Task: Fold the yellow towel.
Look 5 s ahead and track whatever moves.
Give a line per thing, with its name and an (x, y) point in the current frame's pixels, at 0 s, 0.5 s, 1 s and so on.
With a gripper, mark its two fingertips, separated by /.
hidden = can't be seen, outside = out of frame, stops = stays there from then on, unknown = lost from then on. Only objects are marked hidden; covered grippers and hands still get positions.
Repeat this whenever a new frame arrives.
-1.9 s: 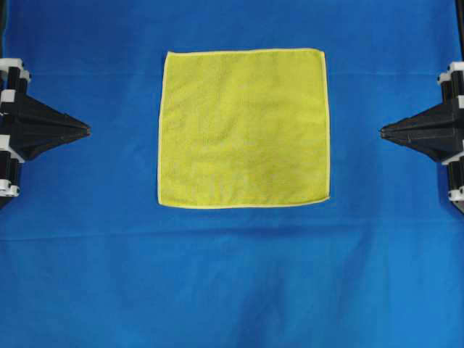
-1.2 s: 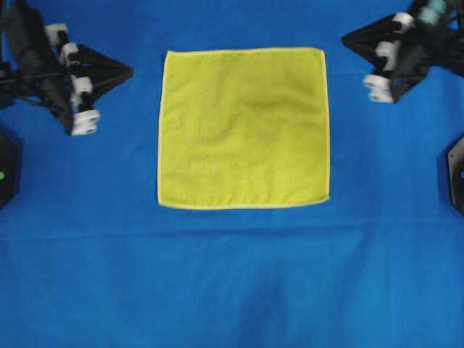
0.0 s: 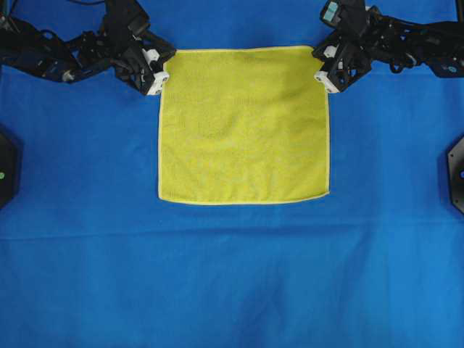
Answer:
yellow towel: (244, 125) (245, 121) (244, 112) (244, 138) (244, 152) stops
robot's left gripper: (170, 44)/(176, 53) (174, 40)/(177, 44) (173, 24)/(176, 29) (175, 89)/(177, 95) (178, 159)/(178, 165) (178, 167)/(178, 173) (178, 157)/(178, 194) (173, 114)/(178, 150) (173, 99)/(182, 130) (174, 105)/(179, 123) (174, 117)/(176, 123)
robot's right gripper: (313, 53)/(320, 43) (314, 43)/(321, 33) (318, 35)/(326, 24) (325, 87)/(331, 75) (319, 144)/(323, 132) (315, 161)/(319, 148) (315, 186)/(323, 147) (320, 142)/(331, 103) (309, 130)/(323, 96) (308, 128)/(321, 100) (311, 126)/(316, 114)

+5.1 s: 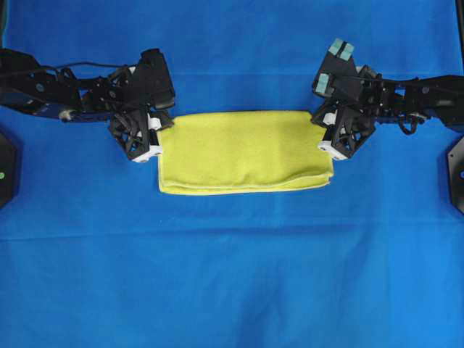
yellow towel: (245, 152) (252, 127) (270, 120) (278, 113) (289, 117) (328, 120) (288, 129) (277, 130) (272, 131) (264, 133) (260, 134)
robot's left gripper: (174, 116)/(176, 122) (175, 121)/(176, 129) (203, 165)/(203, 173) (280, 202)/(278, 211) (312, 206)/(311, 216) (350, 215)/(348, 224) (280, 212)/(279, 220) (263, 216)/(262, 224) (261, 200)/(255, 246) (222, 203)/(213, 249) (183, 131)/(181, 181)
robot's right gripper: (311, 124)/(316, 112) (322, 94)/(329, 80) (325, 61)/(333, 49) (284, 17)/(293, 4) (289, 16)/(298, 3) (329, 26)/(338, 14) (264, 41)/(271, 29) (252, 47)/(258, 35) (246, 60)/(261, 22) (260, 69)/(275, 30) (315, 92)/(328, 48)

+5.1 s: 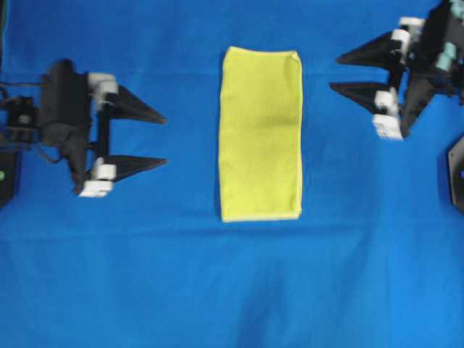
yellow towel: (260, 134) (260, 134) (260, 134) (260, 134) (260, 131) (258, 121) (256, 110) (257, 107) (255, 130) (254, 148) (254, 150)
robot's left gripper: (169, 116)/(168, 166) (145, 105)/(147, 153) (184, 81)/(192, 125) (223, 40)/(239, 74) (225, 37)/(242, 65) (233, 49)/(236, 53) (230, 26)/(233, 31) (230, 24)/(233, 29) (229, 75)/(231, 81) (225, 150)/(226, 157) (225, 168)/(225, 174)
robot's right gripper: (328, 96)/(341, 52) (346, 109)/(358, 69) (330, 88)/(347, 50) (291, 65)/(309, 33) (284, 66)/(300, 39) (292, 60)/(298, 49) (295, 39)/(303, 28) (297, 31)/(305, 20) (298, 81)/(303, 67) (298, 140)/(302, 127) (290, 157)/(293, 144)

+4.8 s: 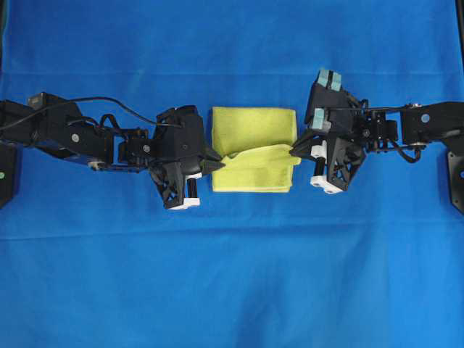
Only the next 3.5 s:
robot's left gripper: (225, 167)/(225, 173) (228, 164)/(228, 179) (221, 161)/(221, 187) (169, 154)/(166, 183) (99, 141)/(96, 170) (80, 141)/(77, 169) stops
robot's right gripper: (293, 155)/(296, 142) (284, 168)/(288, 148) (292, 186)/(296, 147) (337, 164)/(339, 119) (381, 143)/(386, 99) (383, 147)/(387, 106) stops

